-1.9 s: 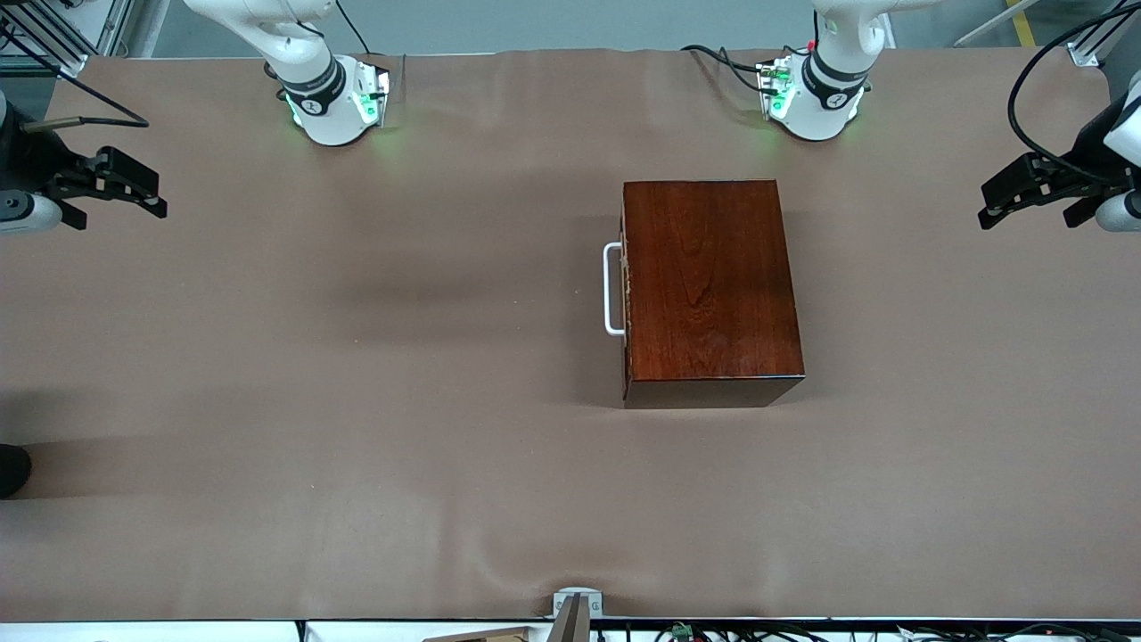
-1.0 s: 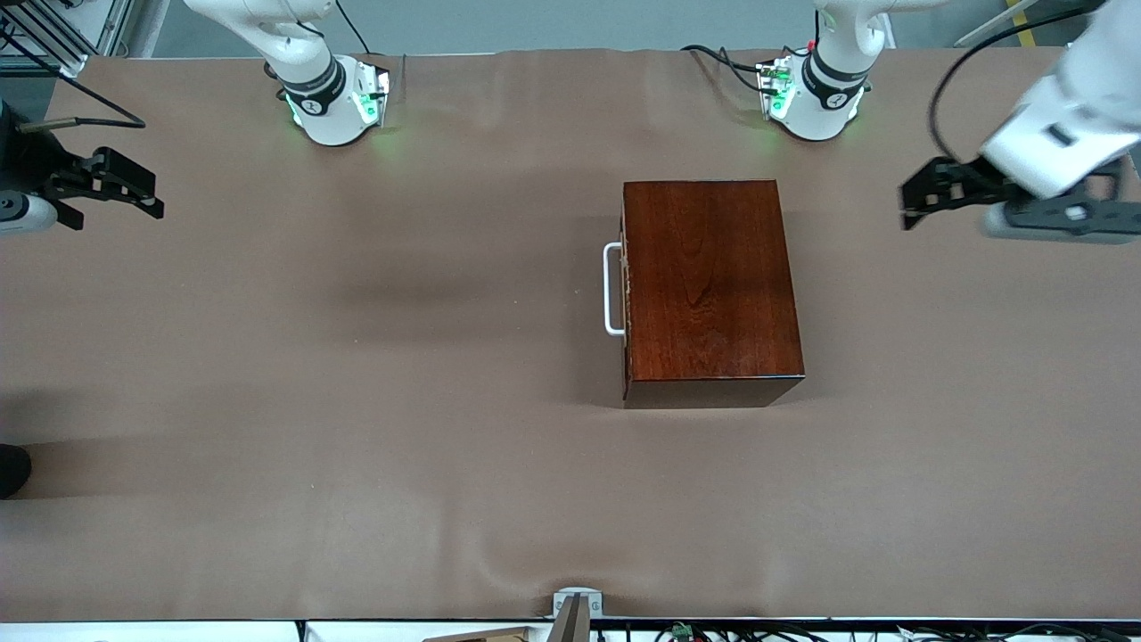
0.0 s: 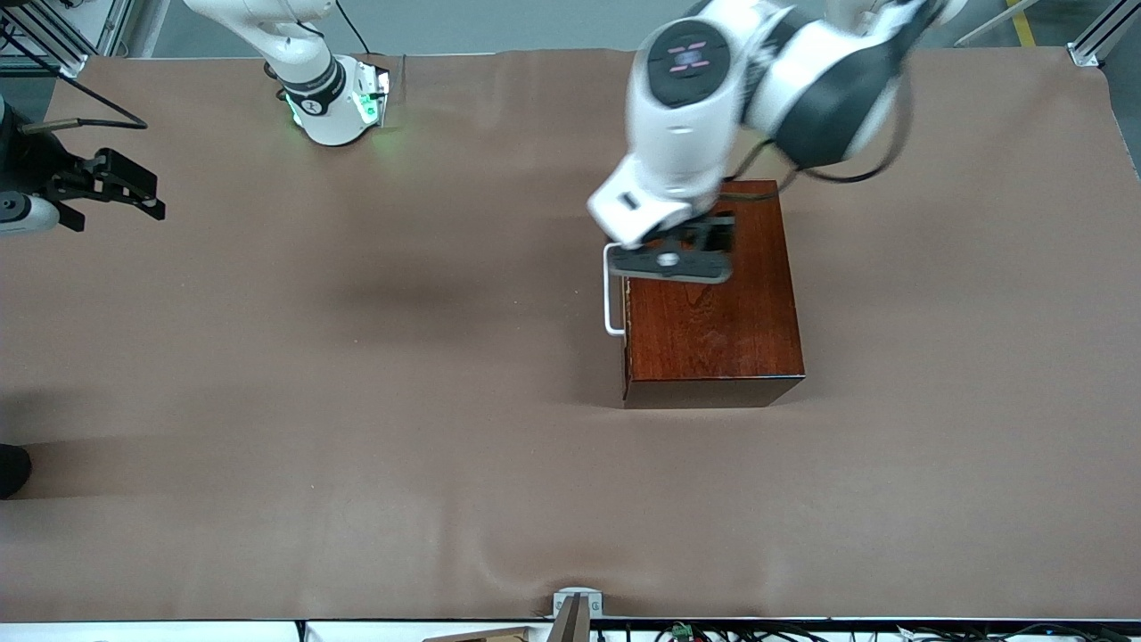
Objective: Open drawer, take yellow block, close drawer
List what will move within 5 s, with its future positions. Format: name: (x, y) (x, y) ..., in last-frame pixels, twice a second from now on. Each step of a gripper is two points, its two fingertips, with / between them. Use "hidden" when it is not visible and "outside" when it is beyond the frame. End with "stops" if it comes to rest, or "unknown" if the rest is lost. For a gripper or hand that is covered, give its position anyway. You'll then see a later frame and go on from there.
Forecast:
wooden drawer with white handle: (692, 291) (692, 291) (692, 291) (692, 291) (692, 291) (692, 291) (692, 291) (688, 291) (667, 291) (643, 292) (627, 292)
robot's left gripper: (636, 250)/(702, 256) (567, 261)/(624, 265) (552, 272)/(603, 272) (553, 273)/(600, 272) (560, 274)/(606, 268) (566, 276)/(612, 269) (570, 287)/(615, 278) (560, 298)/(606, 287) (533, 299)/(580, 287) (515, 299)/(563, 287) (498, 300)/(546, 287)

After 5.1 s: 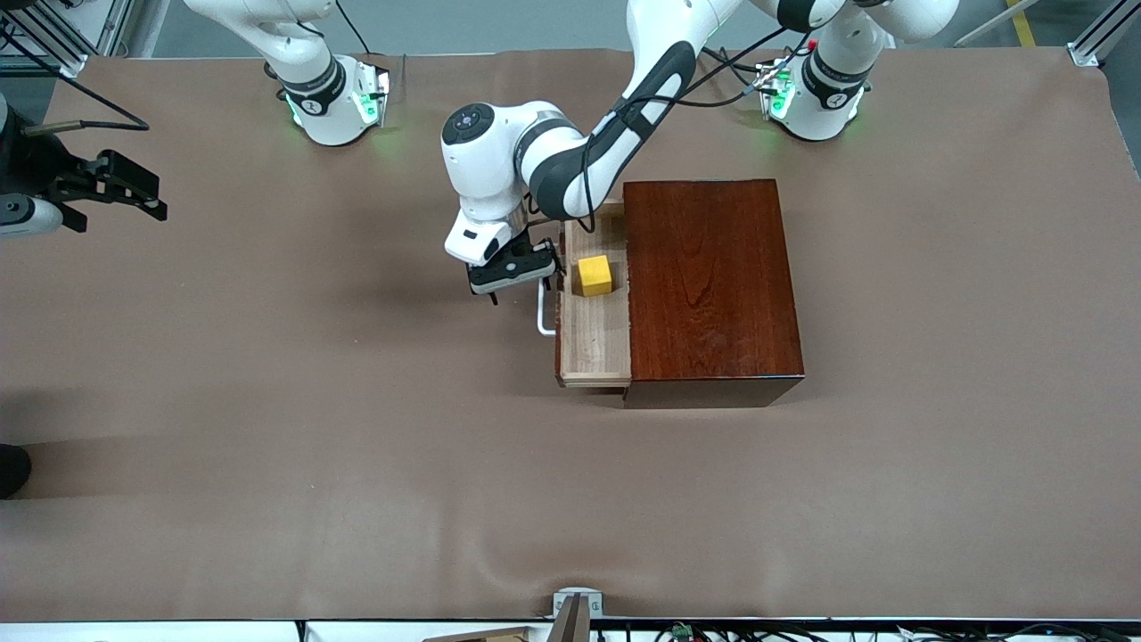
robot's left gripper: (496, 300)/(544, 287) (489, 300)/(537, 287) (487, 300)/(535, 286) (482, 289)/(532, 274) (551, 280)/(611, 262) (726, 263)/(801, 248) (902, 236)/(988, 230) (1013, 221)/(1096, 218) (1005, 220)/(1086, 224) (985, 226)/(1061, 229) (950, 225)/(1026, 222)
robot's right gripper: (89, 225)/(163, 214) (90, 226)/(164, 216) (96, 223)/(169, 218) (152, 216)/(221, 222) (221, 216)/(284, 229) (270, 227)/(329, 247) (364, 232)/(410, 269) (447, 226)/(483, 270) (497, 235)/(525, 284) (537, 238)/(558, 287) (560, 241)/(574, 291)

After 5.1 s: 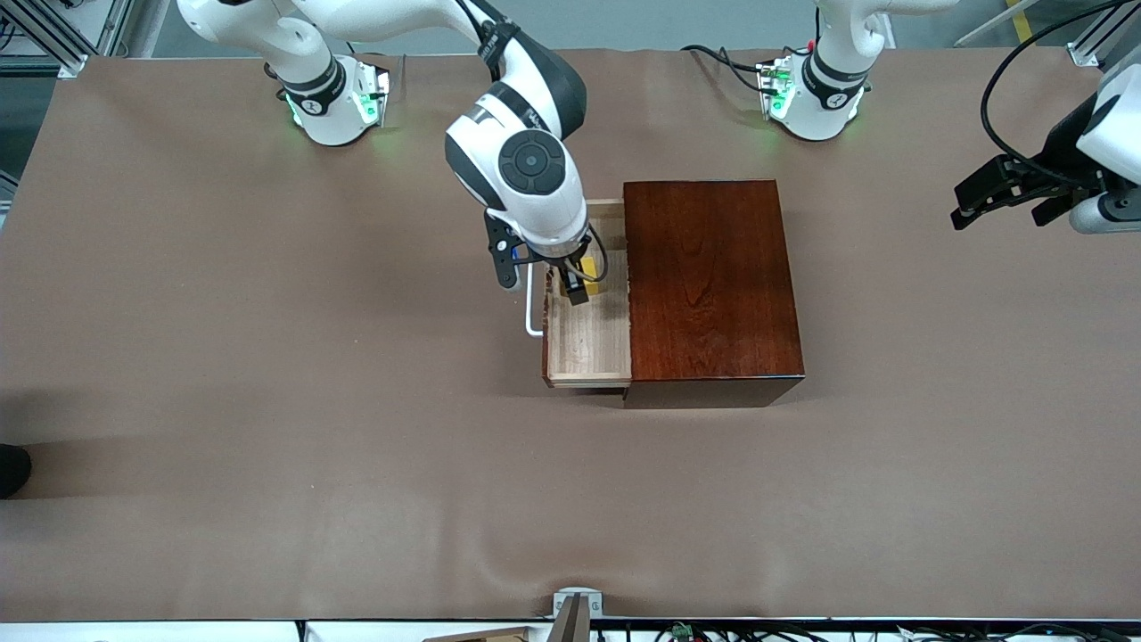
yellow block: (579, 276) (579, 276) (580, 278) (580, 280) (571, 285) (522, 302) (472, 318) (408, 330) (336, 339) (288, 339) (272, 336)
robot's left gripper: (957, 224)/(1032, 220) (951, 221)/(1030, 217) (965, 214)/(1046, 213) (981, 216)/(1062, 213) (1002, 218)/(1083, 212) (995, 224)/(1075, 220) (839, 252)/(911, 248) (665, 266)/(730, 256) (516, 267)/(570, 248) (454, 284)/(498, 261) (471, 307)/(505, 279)
robot's right gripper: (565, 242)/(578, 291) (567, 247)/(580, 294) (570, 254)/(581, 297) (572, 270)/(579, 297) (560, 275)/(567, 305) (520, 279)/(533, 309) (457, 310)/(477, 336) (370, 335)/(395, 356) (317, 345)/(345, 358) (269, 343)/(298, 349) (226, 338)/(255, 341)

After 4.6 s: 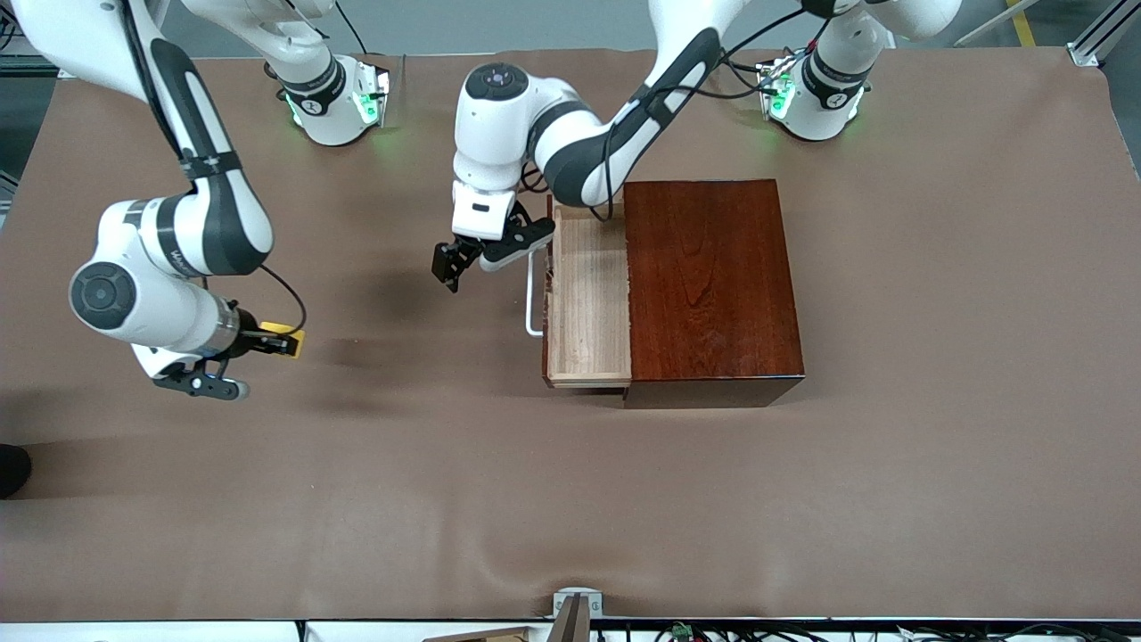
wooden drawer with white handle: (613, 292) (624, 292) (635, 292) (651, 292) (686, 291) stops
yellow block: (282, 339) (270, 335) (259, 331) stops
robot's left gripper: (452, 288)/(494, 265) (475, 308)/(509, 279) (494, 310)/(524, 277) (526, 315)/(553, 278) (569, 314)/(591, 272) (580, 314)/(600, 272) (561, 310)/(593, 272) (566, 295)/(614, 261) (656, 287)/(715, 258) (770, 263)/(833, 240) (889, 253)/(954, 233)
robot's right gripper: (262, 343)/(291, 349) (223, 337)/(252, 340) (222, 334)/(251, 336) (233, 330)/(261, 332) (234, 331)/(261, 333) (226, 331)/(270, 334) (225, 340)/(274, 341) (222, 344)/(274, 343) (199, 338)/(256, 339) (164, 319)/(229, 320) (151, 286)/(218, 286)

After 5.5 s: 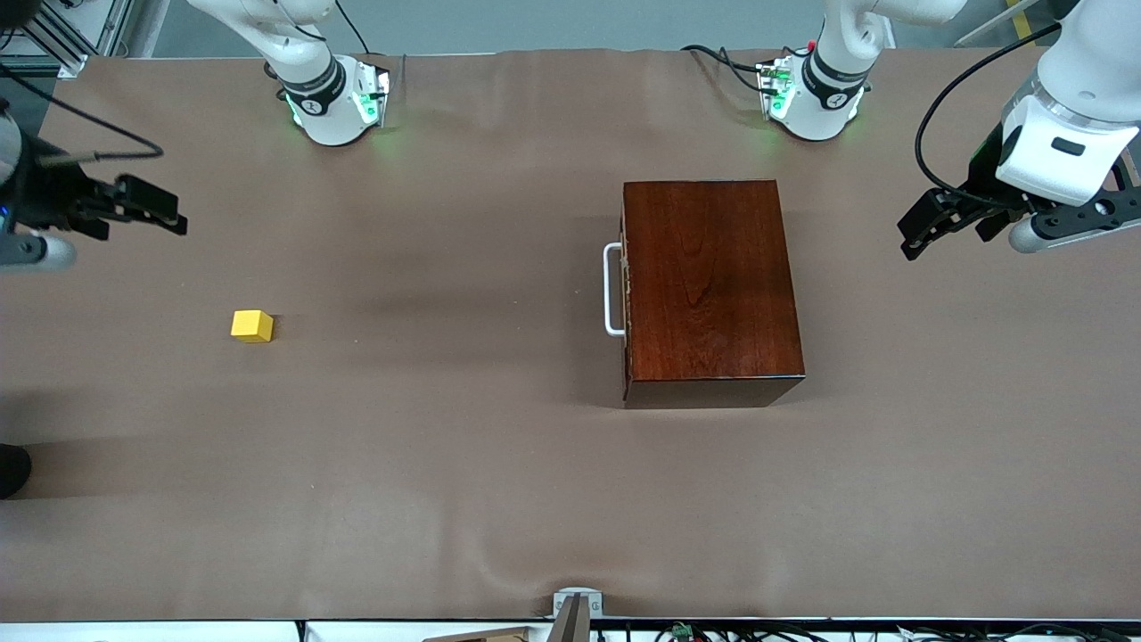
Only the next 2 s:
robot's left gripper: (909, 255)/(978, 237) (931, 248)/(1009, 243) (937, 228)/(1017, 228) (940, 223)/(1019, 221) (951, 220)/(1032, 217)
robot's right gripper: (112, 233)/(184, 228) (107, 222)/(180, 219) (120, 214)/(192, 210) (113, 216)/(186, 210) (89, 218)/(163, 211)

